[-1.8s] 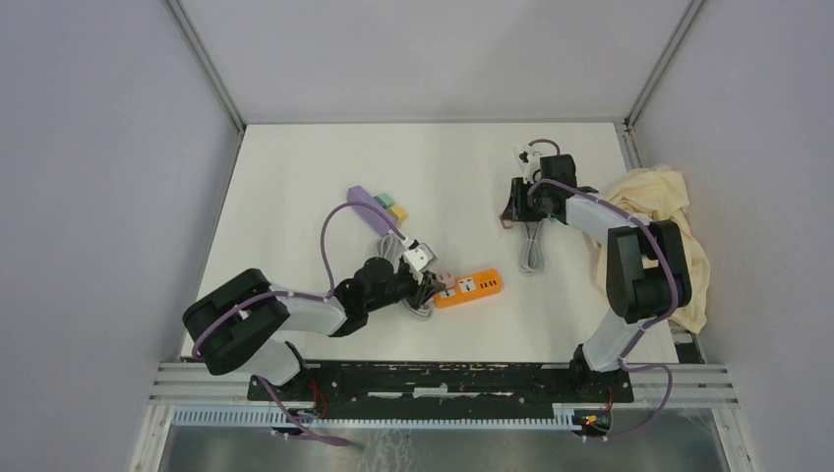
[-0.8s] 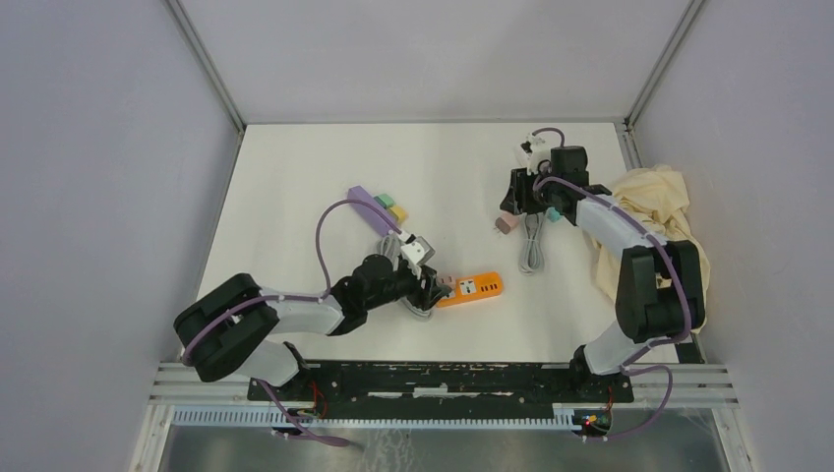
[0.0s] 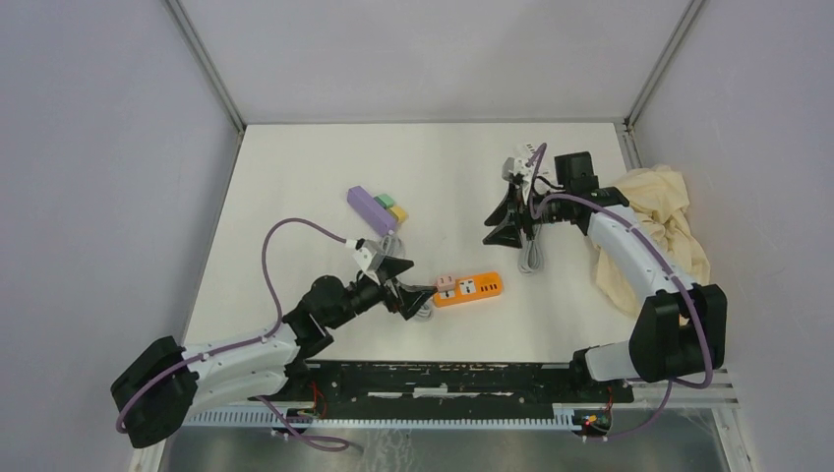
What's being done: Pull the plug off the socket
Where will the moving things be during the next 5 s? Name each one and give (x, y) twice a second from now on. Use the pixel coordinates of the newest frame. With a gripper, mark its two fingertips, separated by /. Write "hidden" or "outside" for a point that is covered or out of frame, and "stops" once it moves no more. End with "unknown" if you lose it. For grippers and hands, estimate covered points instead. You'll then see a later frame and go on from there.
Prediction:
pink plug: (446, 280) (446, 280) (446, 280) (446, 281) (446, 282) (456, 269) (457, 262) (454, 261) (452, 260) stops
robot's left gripper: (414, 263)/(436, 286) (399, 273)/(420, 289) (385, 272)/(410, 279) (374, 260)/(391, 257) (389, 272)/(405, 272) (408, 278)/(427, 305) (418, 279)/(437, 284) (432, 290)/(448, 277) (442, 289)/(454, 279) (447, 279)/(453, 272) (442, 276)/(447, 270)
robot's right gripper: (483, 239)/(485, 223) (482, 292)/(469, 261) (456, 296)/(447, 267) (445, 299)/(438, 276) (443, 292)/(440, 279) (454, 273)/(453, 264) (455, 264)/(457, 257) (451, 260)/(454, 254) (448, 259)/(452, 254) (447, 255)/(451, 250) (442, 252)/(448, 248)

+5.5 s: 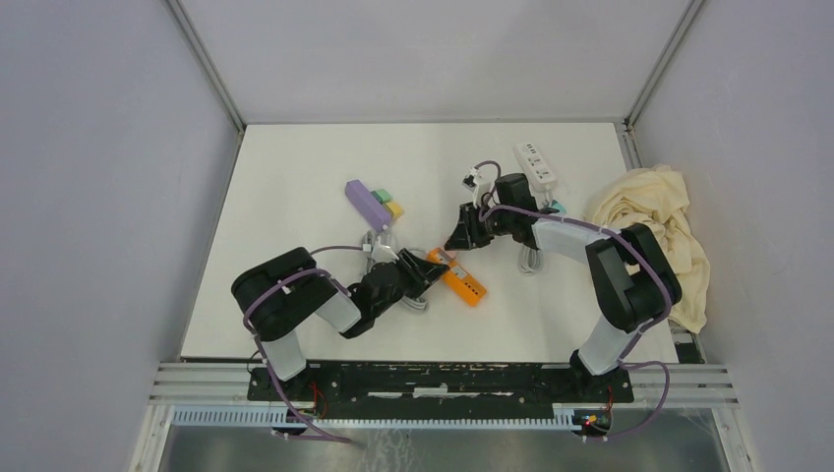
pink plug: (448, 254) (448, 254) (448, 254) (451, 252) (453, 252) (455, 252) (455, 248) (471, 223) (521, 215) (521, 221) (515, 222)
bundled grey cables: (395, 271) (395, 271) (395, 271) (396, 270) (396, 270) (397, 269) (397, 267) (397, 267) (399, 266) (403, 263) (416, 254)
robot's left gripper: (442, 272)/(447, 266) (444, 272)/(449, 267) (443, 273)/(449, 267) (443, 270)/(449, 265) (445, 270)/(451, 265) (446, 270)/(452, 265) (443, 269)/(450, 263) (439, 269)/(445, 264) (442, 269)/(449, 264) (445, 270)/(452, 267) (455, 260)/(462, 258)
robot's right gripper: (445, 246)/(451, 244) (445, 246)/(452, 243) (448, 247)/(454, 245) (448, 244)/(454, 241) (451, 244)/(457, 241) (455, 244)/(461, 241) (455, 239)/(461, 236) (468, 218)/(474, 215) (519, 204)/(529, 204) (515, 203)/(539, 203) (500, 206)/(517, 195)

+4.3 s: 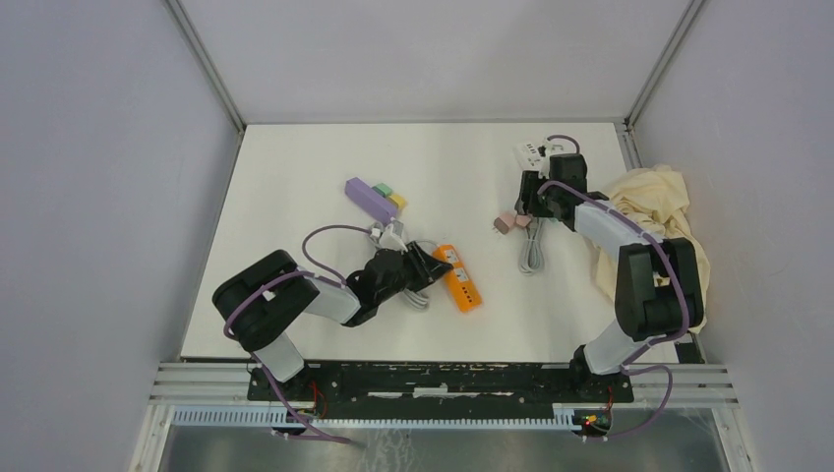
orange power strip: (457, 278) (465, 269) (475, 245) (490, 216) (502, 214) stops
purple power strip: (371, 201) (373, 198) (376, 193) (382, 184) (384, 178) (384, 177) hidden (386, 177) stops
pink plug: (504, 223) (495, 222) (493, 221) hidden (502, 194) stops
green plug: (383, 190) (384, 189) (385, 183) (388, 172) (388, 165) hidden hidden hidden hidden hidden hidden
yellow plug: (397, 201) (399, 197) hidden (407, 168) (405, 165) hidden hidden hidden (407, 164) stops
bundled grey cables: (399, 266) (412, 257) (429, 238) (445, 221) (449, 215) stops
robot's left gripper: (444, 269)/(451, 266) (451, 265)/(458, 263) (462, 240)/(469, 238) (477, 207)/(483, 204) (484, 201)/(494, 196) (456, 183)/(479, 184) (412, 178)/(432, 166) (389, 178)/(412, 160) (377, 176)/(403, 160) (377, 185)/(400, 166) (379, 185)/(401, 164)
robot's right gripper: (518, 206)/(538, 207) (502, 203)/(522, 194) stops

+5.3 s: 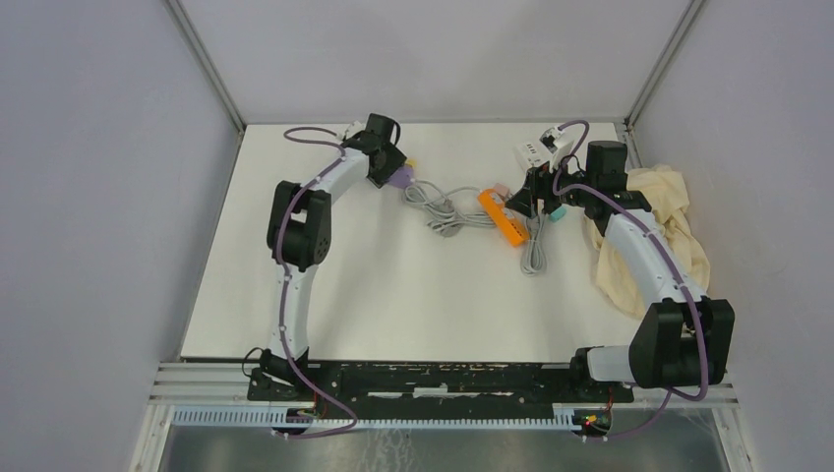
orange power strip: (503, 216) (499, 221) (495, 218) (495, 218) (495, 218) (493, 216) (488, 215) (481, 217) (474, 219) (468, 219) hidden
purple power strip: (386, 171) (373, 188) (365, 199) (363, 198) (362, 197) (373, 187) (401, 195) (431, 222) (441, 229) stops
green plug: hidden (386, 169) hidden hidden hidden (403, 169) (421, 186) (451, 212) (459, 223) (469, 229) (462, 225)
yellow plug: (408, 164) (396, 184) (388, 193) hidden hidden (408, 176) (425, 194) (451, 223) (460, 234) (473, 243) (471, 240)
bundled grey cables: (447, 211) (436, 225) (430, 232) (430, 232) (430, 232) (426, 234) (413, 241) (397, 248) stops
robot's left gripper: (386, 180)/(400, 166) (373, 200)/(380, 192) (365, 200)/(381, 187) (390, 210)/(408, 194) (392, 215)/(407, 202) (398, 206)/(398, 206) (410, 205)/(410, 205) (433, 248)/(433, 248) (443, 255)/(443, 255) (460, 270)/(460, 270) (446, 273)/(460, 281)
robot's right gripper: (507, 202)/(524, 192) (506, 203)/(522, 192) (505, 203)/(521, 193) (505, 203)/(520, 192) (505, 203)/(520, 192) (504, 203)/(519, 192) (491, 201)/(503, 195) (469, 204)/(480, 217) (446, 222)/(461, 242) (446, 231)/(456, 245) (445, 230)/(453, 237)

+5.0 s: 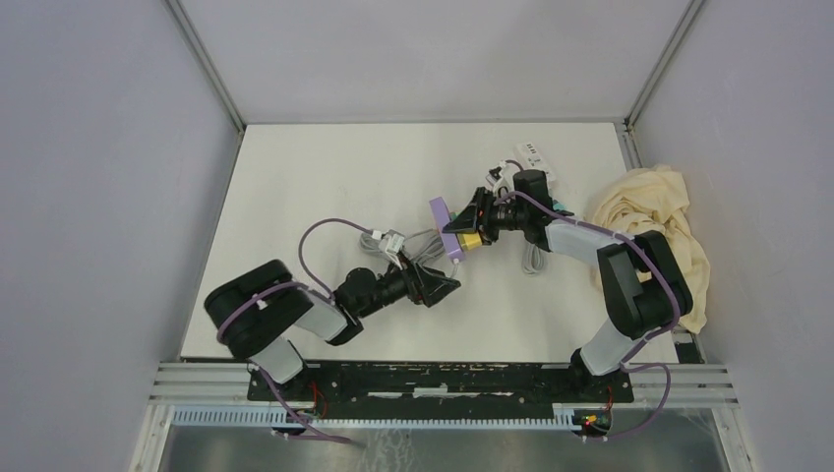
purple power strip: (446, 229) (447, 235) (447, 248) (443, 263) (440, 272) (431, 283) (424, 283) (423, 282) (423, 278) stops
green plug: (461, 224) (461, 228) (464, 238) (459, 257) (457, 265) (449, 278) (441, 278) (441, 276) (441, 271) (442, 266) (454, 253)
yellow plug: (470, 240) hidden hidden hidden hidden (463, 292) (456, 290) (456, 289) (457, 284) (455, 280) (449, 284)
robot's left gripper: (445, 273)/(460, 281) (405, 258)/(422, 277) (420, 259)/(432, 283) (431, 236)/(439, 259) (432, 245)/(437, 261) (430, 255)/(434, 274) (418, 255)/(424, 273) (415, 254)/(421, 272) stops
robot's right gripper: (445, 230)/(453, 237) (449, 235)/(454, 230) (453, 257)/(452, 239) (450, 277)/(447, 259) (455, 282)/(449, 254) (457, 286)/(451, 266) (446, 282)/(443, 273) (444, 278)/(441, 270) (445, 277)/(443, 268) stops

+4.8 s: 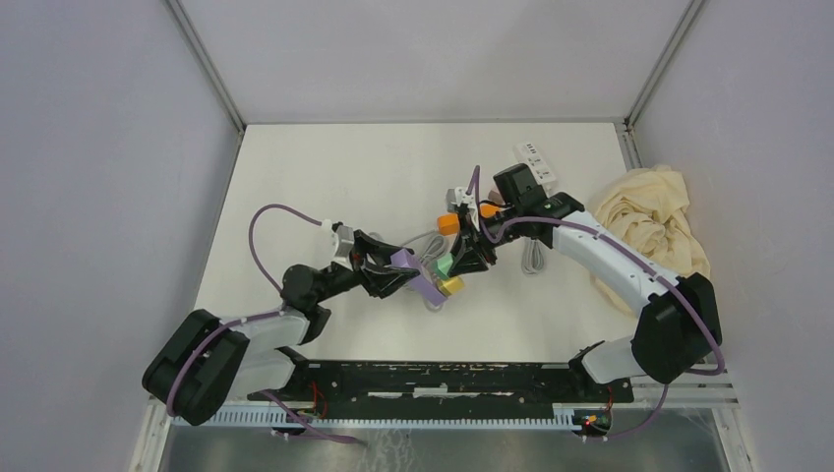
green plug: (444, 265) (473, 228) (485, 230) (497, 231) (506, 234) (506, 243) (503, 253) hidden hidden hidden hidden
robot's right gripper: (447, 272)/(446, 263) (474, 234)/(477, 227) (489, 226)/(496, 222) (500, 231)/(507, 226) (505, 235)/(516, 229) (508, 223)/(523, 211) (489, 279)/(484, 242) (465, 303)/(454, 268) (458, 301)/(452, 288) (457, 297)/(454, 288) (454, 287)/(453, 278)

